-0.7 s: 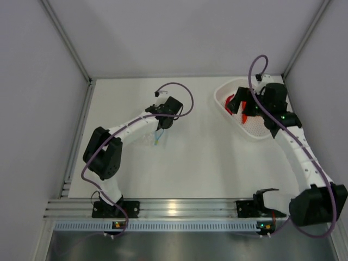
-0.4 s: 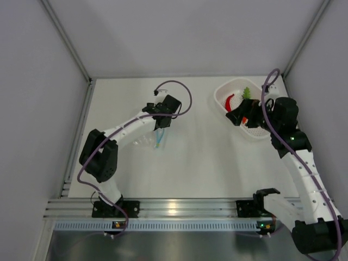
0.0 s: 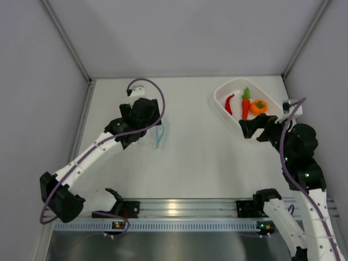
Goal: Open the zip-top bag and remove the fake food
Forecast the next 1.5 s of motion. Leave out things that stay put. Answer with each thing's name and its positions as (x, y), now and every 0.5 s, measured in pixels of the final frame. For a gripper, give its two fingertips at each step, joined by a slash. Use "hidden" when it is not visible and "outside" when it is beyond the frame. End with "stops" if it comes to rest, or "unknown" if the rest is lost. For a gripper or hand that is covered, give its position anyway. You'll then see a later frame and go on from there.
robot's left gripper: (134, 119)/(154, 116) (106, 134)/(128, 130) (94, 140)/(117, 136) (93, 139)/(116, 134)
robot's right gripper: (240, 120)/(259, 119) (257, 132)/(281, 133) (259, 134)/(283, 135) (253, 130)/(276, 130)

